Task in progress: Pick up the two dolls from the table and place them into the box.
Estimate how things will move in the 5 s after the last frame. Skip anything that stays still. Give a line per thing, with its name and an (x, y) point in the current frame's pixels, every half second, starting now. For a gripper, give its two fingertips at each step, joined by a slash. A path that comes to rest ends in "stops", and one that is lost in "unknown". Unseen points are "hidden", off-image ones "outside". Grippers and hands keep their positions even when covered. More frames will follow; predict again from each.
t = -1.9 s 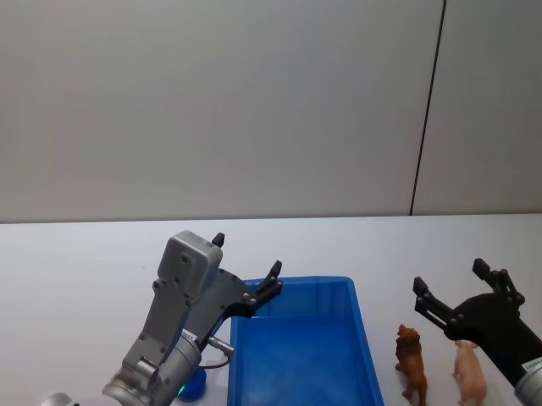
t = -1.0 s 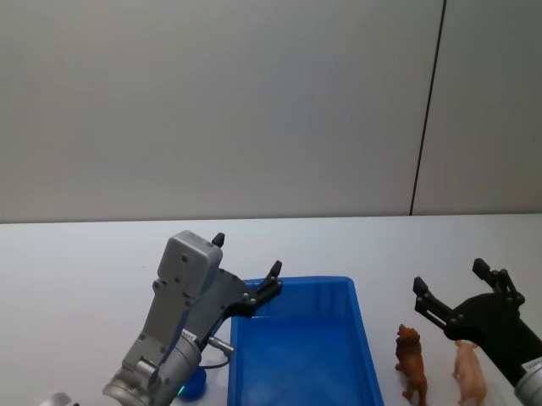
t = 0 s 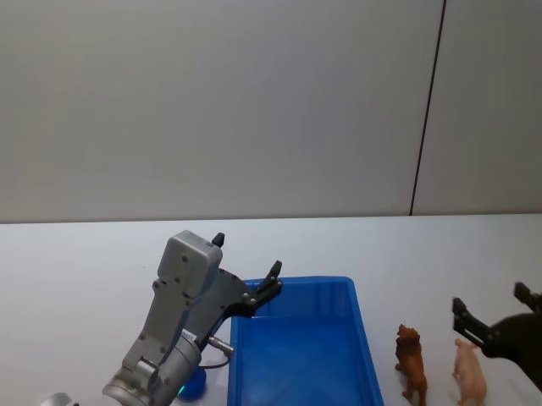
pink toy pig: (469, 374) (469, 374) (469, 374) (469, 374) (471, 372) (473, 370) (455, 332) (391, 301) (334, 331) (322, 398) (322, 398)
robot's right gripper: (455, 303)/(513, 287) (473, 345)/(532, 331) (465, 373)/(522, 358) (453, 380)/(507, 363) (458, 382)/(494, 371) (466, 379)/(487, 373) (447, 346)/(467, 339) (383, 312)/(403, 302) (324, 313)/(350, 296) (309, 319)/(355, 289) (342, 315)/(392, 289)

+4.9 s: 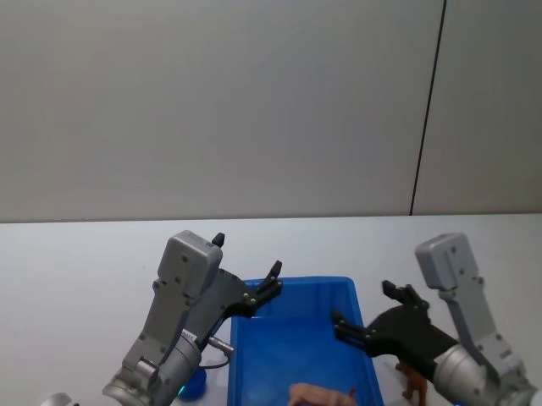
brown toy lion: (411, 364) (411, 364) (411, 364) (411, 364) (411, 364) (413, 355) (404, 331) (353, 294) (311, 313) (308, 320) (306, 327)
robot's right gripper: (335, 315)/(384, 288) (378, 326)/(431, 304) (401, 352)/(456, 333) (396, 375)/(448, 356) (394, 384)/(427, 372) (410, 377)/(425, 372) (399, 353)/(415, 348) (348, 319)/(363, 312) (313, 315)/(347, 299) (336, 310)/(387, 291) (380, 307)/(435, 292)

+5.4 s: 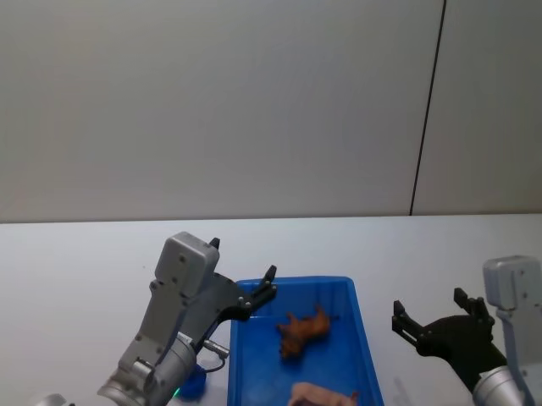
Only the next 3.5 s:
blue pawn-shaped toy: (188, 378) (188, 378) (188, 378) (188, 378) (189, 377) (192, 365) (204, 331) (244, 309)
robot's left gripper: (215, 243)/(269, 270) (184, 274)/(236, 297) (157, 315)/(208, 336) (153, 342)/(201, 360) (174, 357)/(199, 367) (185, 355)/(197, 360) (198, 315)/(207, 319) (243, 291)/(254, 298)
robot's right gripper: (397, 307)/(454, 294) (405, 308)/(462, 295) stops

